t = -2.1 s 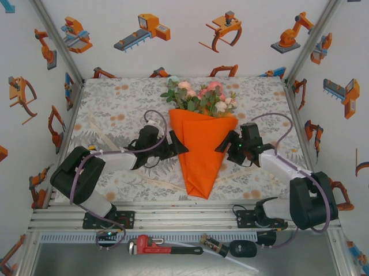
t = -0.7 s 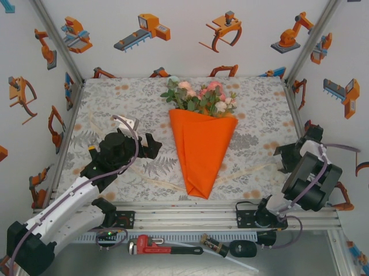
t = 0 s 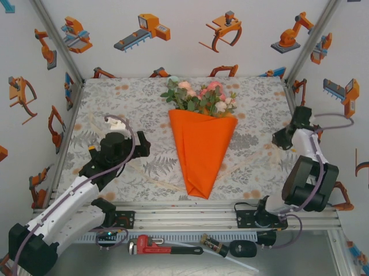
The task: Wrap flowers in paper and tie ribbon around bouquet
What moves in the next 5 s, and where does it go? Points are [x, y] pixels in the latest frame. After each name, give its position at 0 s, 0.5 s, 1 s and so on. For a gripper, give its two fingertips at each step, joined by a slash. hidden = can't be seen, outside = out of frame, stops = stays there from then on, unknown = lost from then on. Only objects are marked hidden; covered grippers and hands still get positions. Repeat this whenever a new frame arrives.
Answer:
cream ribbon: [179, 160] [174, 155] [178, 156] [180, 155] [182, 153] [182, 152] stops
robot's left gripper: [124, 135]/[144, 134] [99, 153]/[115, 140] [106, 153]/[115, 145] [117, 154]/[125, 147] [125, 145]/[125, 145] [115, 128]/[115, 128] [110, 125]/[110, 125] [109, 134]/[117, 127] [111, 143]/[121, 135] [123, 148]/[133, 138] [137, 151]/[140, 147]
robot's right gripper: [282, 138]/[282, 138] [253, 114]/[254, 114] [254, 123]/[263, 129] [268, 123]/[277, 131] [274, 125]/[283, 134] [274, 127]/[283, 139] [268, 127]/[276, 137] [246, 118]/[255, 121] [252, 122]/[252, 122] [256, 106]/[256, 106] [256, 105]/[256, 105]

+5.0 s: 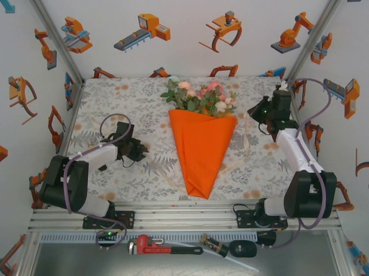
cream ribbon: [180, 151] [183, 146] [186, 141] [187, 137] [188, 135] [185, 138] [182, 139] stops
robot's left gripper: [137, 151]/[140, 147] [143, 133]/[143, 133] [139, 118]/[139, 118] [145, 116]/[145, 116] [150, 120]/[150, 120] [150, 133]/[150, 133] [150, 136]/[150, 136] [167, 124]/[171, 124] [134, 116]/[143, 112] [102, 134]/[109, 126] [106, 134]/[113, 124]
robot's right gripper: [256, 105]/[256, 105] [274, 104]/[274, 104] [289, 103]/[289, 103] [301, 90]/[301, 90] [270, 93]/[270, 93] [190, 96]/[190, 96] [159, 113]/[170, 111] [196, 101]/[207, 102] [209, 103]/[220, 106] [209, 105]/[219, 107] [213, 105]/[224, 108]

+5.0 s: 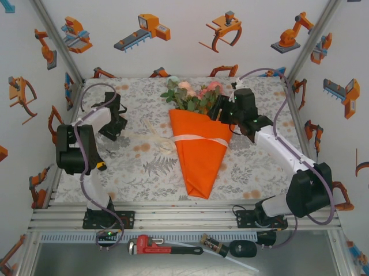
cream ribbon: [180, 139] [180, 139] [180, 139] [186, 137] [193, 136] [200, 135] [202, 137] stops
robot's left gripper: [107, 134]/[114, 125] [111, 134]/[116, 127] [119, 129]/[119, 129] [179, 71]/[179, 71] [227, 108]/[230, 109] [218, 106]/[222, 110] [205, 124]/[208, 128] [202, 123]/[205, 128] [200, 122]/[204, 130] [202, 123]/[207, 137] [204, 124]/[208, 139]
robot's right gripper: [213, 105]/[224, 108] [215, 106]/[226, 109] [219, 103]/[230, 106] [231, 103]/[243, 107] [251, 108]/[263, 114] [243, 112]/[253, 117] [238, 121]/[249, 122] [230, 134]/[239, 131] [229, 135]/[233, 133] [232, 129]/[233, 129] [227, 136]/[234, 130]

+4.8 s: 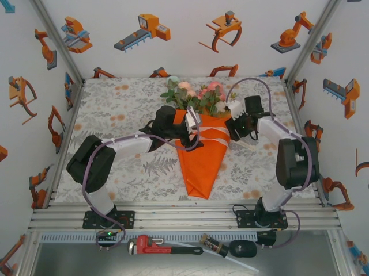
robot's left gripper: [203, 125]/[207, 139] [204, 123]/[208, 138] [204, 123]/[208, 138] [207, 119]/[211, 134] [211, 127]/[212, 139] [211, 137]/[211, 138] [217, 142]/[217, 142] [215, 138]/[215, 138] [216, 133]/[216, 133] stops
robot's right gripper: [228, 131]/[236, 125] [227, 134]/[233, 127] [227, 134]/[230, 131] [231, 120]/[231, 120] [229, 105]/[229, 105] [229, 103]/[229, 103] [217, 108]/[217, 108] [215, 122]/[215, 122] [218, 123]/[223, 123] [232, 139]/[238, 141] [228, 150]/[236, 152]

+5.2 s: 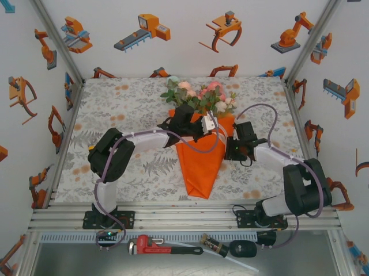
cream ribbon: [201, 139] [201, 138] [200, 138] [198, 137] [198, 137] [198, 137] [198, 138] [198, 142] [199, 148] stops
robot's left gripper: [217, 130]/[217, 131] [216, 127]/[217, 128] [205, 121]/[211, 132] [145, 119]/[151, 114] [150, 128]/[157, 123] [154, 132]/[161, 127] [157, 131]/[157, 131] [136, 127]/[136, 127] [125, 136]/[126, 135] [130, 139]/[136, 133] [136, 150]/[140, 141]
robot's right gripper: [227, 150]/[234, 151] [229, 146]/[229, 146] [237, 136]/[237, 136] [237, 137]/[237, 137] [237, 136]/[237, 136] [237, 136]/[237, 136] [240, 136]/[240, 136] [263, 138]/[263, 138] [279, 147]/[280, 149] [257, 140]/[263, 150] [243, 155]/[246, 167]

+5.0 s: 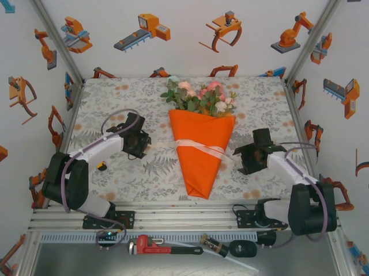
cream ribbon: [199, 148] [199, 148] [199, 148] [199, 148] [199, 148] [197, 150] [197, 151] [195, 154] stops
robot's left gripper: [136, 149]/[140, 140] [138, 151]/[142, 140] [134, 145]/[139, 134] [132, 145]/[137, 137] [133, 136]/[133, 136] [115, 138]/[115, 138] [99, 143]/[99, 143] [84, 152]/[84, 152] [91, 142]/[93, 135] [144, 117]/[151, 120] [171, 143]/[176, 156]
robot's right gripper: [243, 155]/[247, 167] [243, 158]/[243, 158] [245, 151]/[245, 151] [247, 148]/[247, 148] [249, 147]/[249, 147] [265, 145]/[265, 145] [282, 156]/[282, 156] [295, 163]/[295, 163] [295, 140]/[295, 152] [245, 120]/[255, 123] [212, 160]/[217, 150]

